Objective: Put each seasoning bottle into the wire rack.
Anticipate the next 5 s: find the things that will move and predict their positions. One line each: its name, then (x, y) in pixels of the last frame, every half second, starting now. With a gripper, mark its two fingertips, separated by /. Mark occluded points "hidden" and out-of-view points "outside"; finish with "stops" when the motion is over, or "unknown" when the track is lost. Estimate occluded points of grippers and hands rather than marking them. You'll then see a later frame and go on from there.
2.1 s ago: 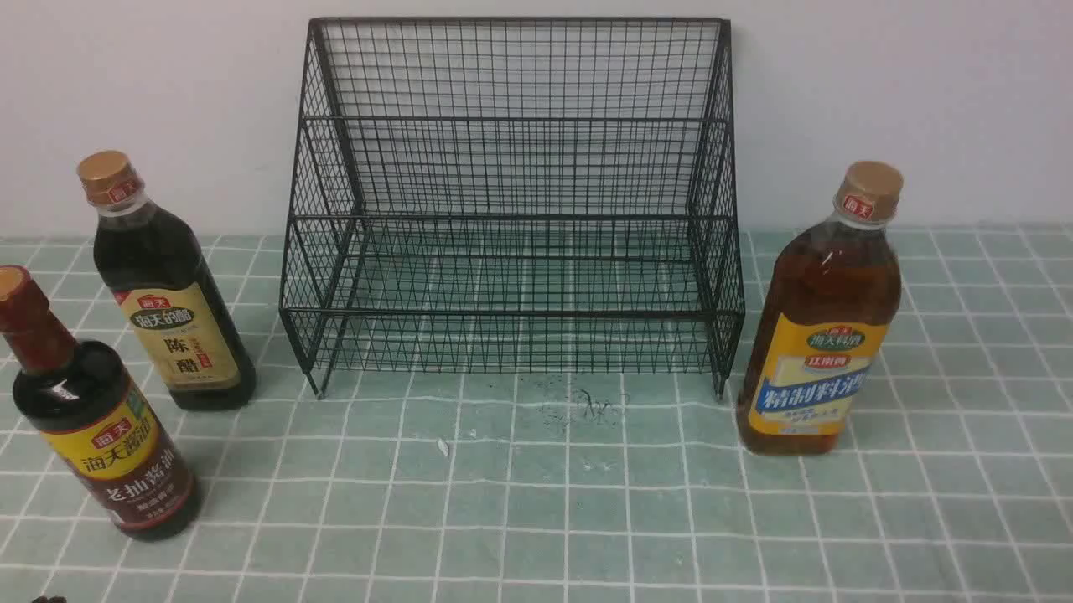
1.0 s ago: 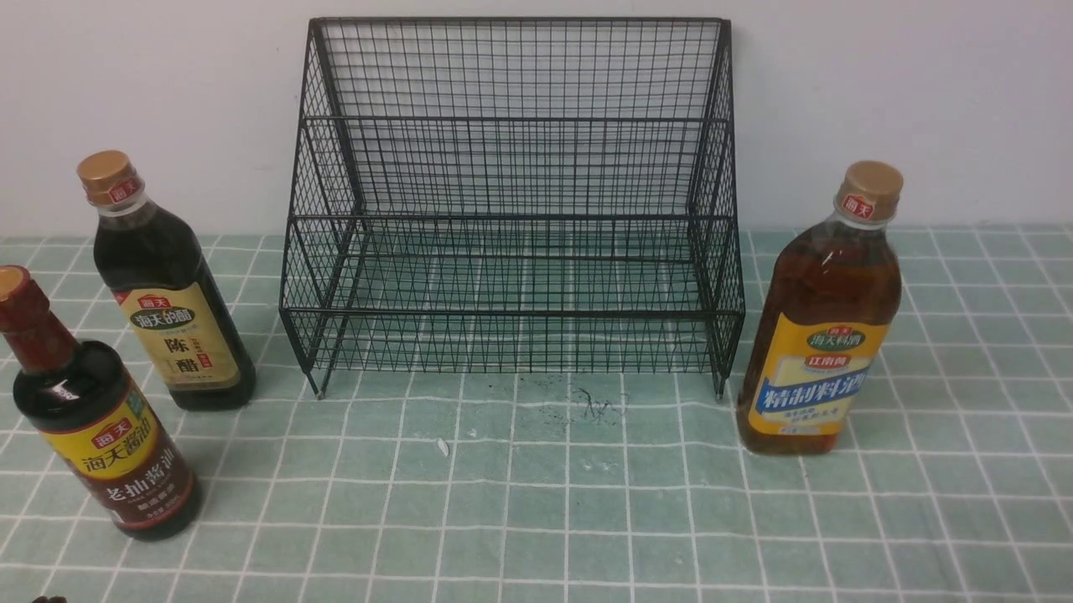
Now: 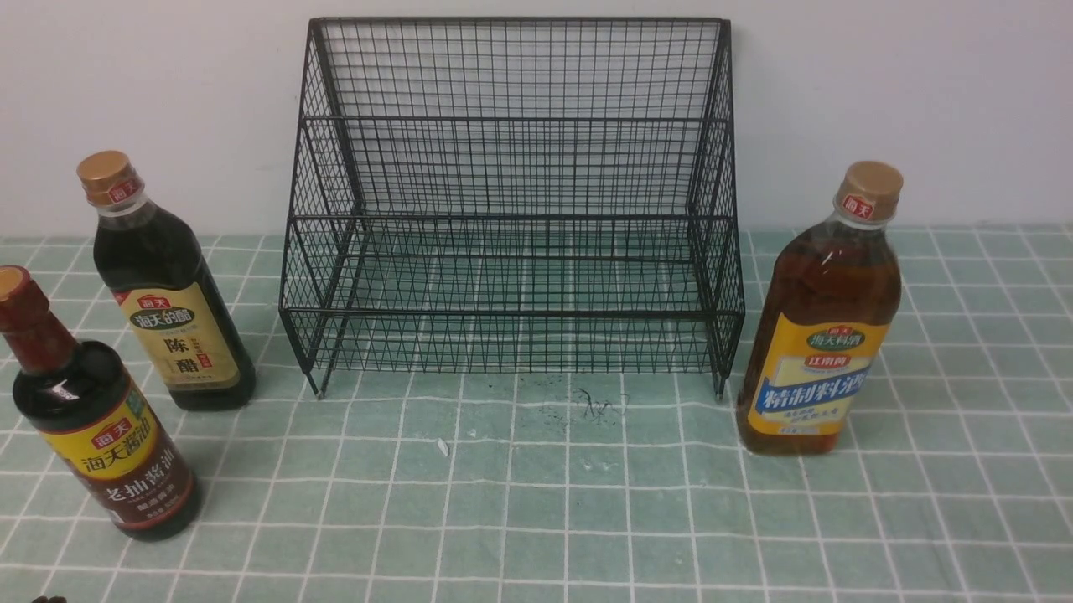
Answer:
amber cooking wine bottle: (823, 318) (823, 318) (823, 318) (840, 319) (868, 320) (896, 321) (767, 220) (671, 159) (683, 196) (691, 218) (691, 218)
robot's right gripper: outside outside outside (1035, 156)/outside (817, 207)/(894, 182) (862, 235)/(906, 216) (733, 39)/(779, 23) (643, 58)/(685, 44) (679, 108)/(720, 92) (648, 97)/(698, 74) outside

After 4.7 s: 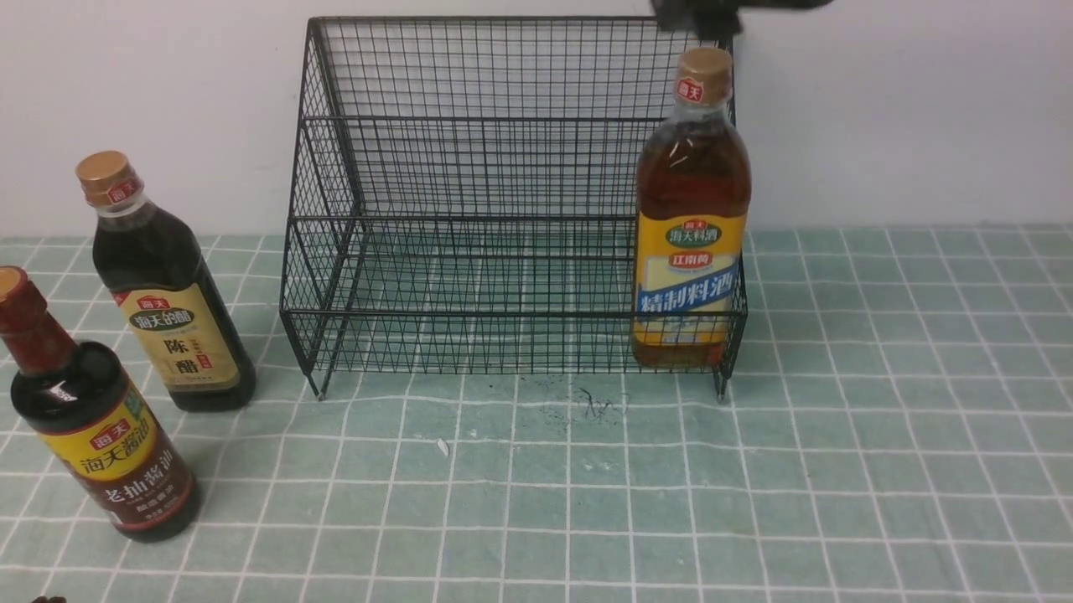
robot's right gripper: (666, 8)/outside outside outside outside outside outside stops

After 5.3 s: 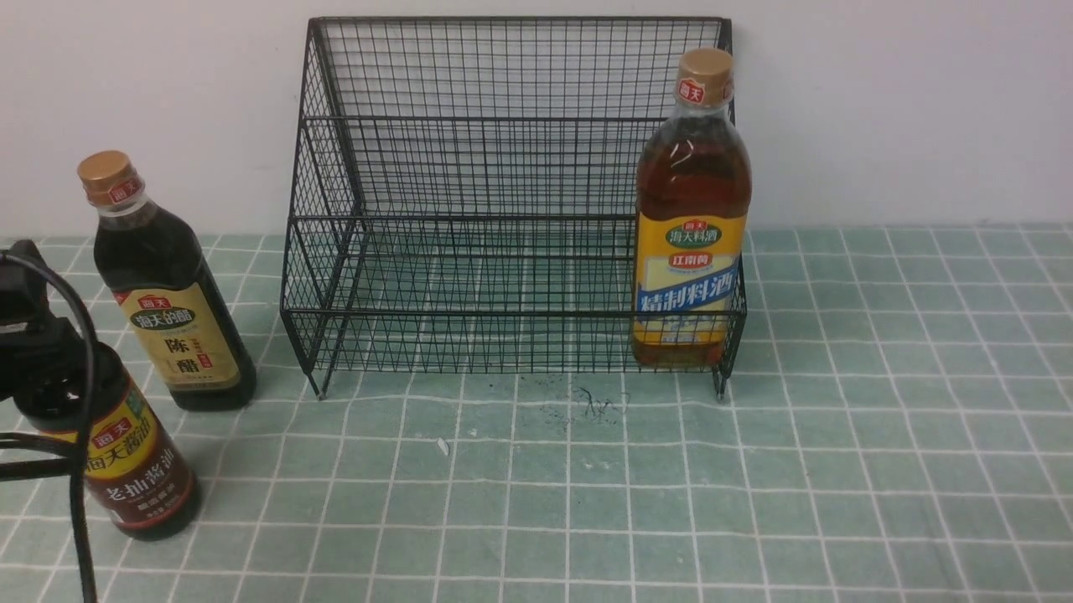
red-necked soy sauce bottle: (97, 415) (105, 419) (112, 423) (198, 318) (304, 186) (344, 186) (368, 219) (377, 233) stops
robot's left gripper: outside/(27, 251) outside/(57, 285) (48, 317)/(93, 313) (77, 101)/(127, 102) (290, 20)/(331, 27) (354, 86)/(389, 89) (359, 118)/(411, 126) outside (24, 18)/(116, 23) (103, 138)/(179, 141) (131, 181)/(192, 184)

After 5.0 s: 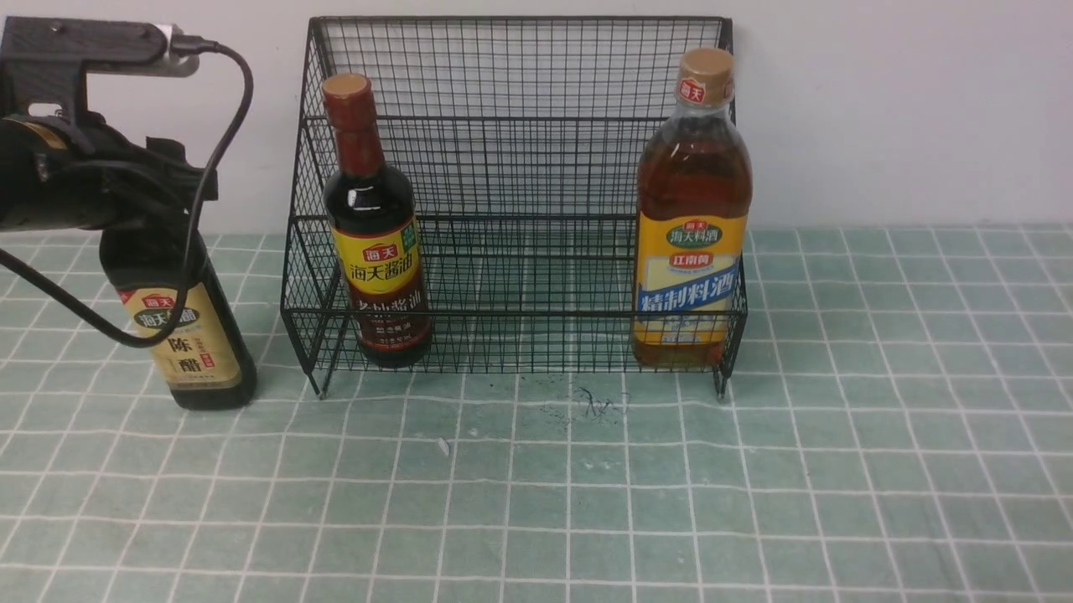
dark vinegar bottle with beige label: (169, 290) (141, 179) (114, 68) (137, 27) (205, 47) (267, 62) (299, 56) (337, 110) (347, 156) (361, 173) (379, 174)
robot's left gripper: (130, 180)/(192, 183) (129, 178)/(174, 182) outside outside outside outside outside outside (310, 19)/(350, 17) (307, 21)/(354, 19) (301, 6)/(349, 5)

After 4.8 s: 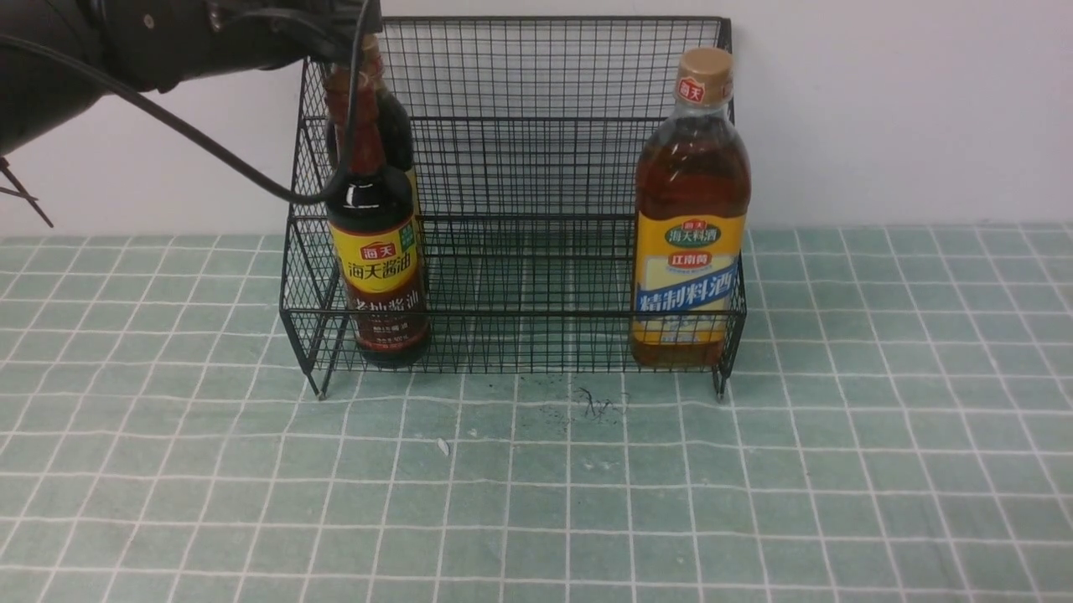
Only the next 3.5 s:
robot's left gripper: (306, 18)/(353, 17) outside outside outside outside outside outside outside

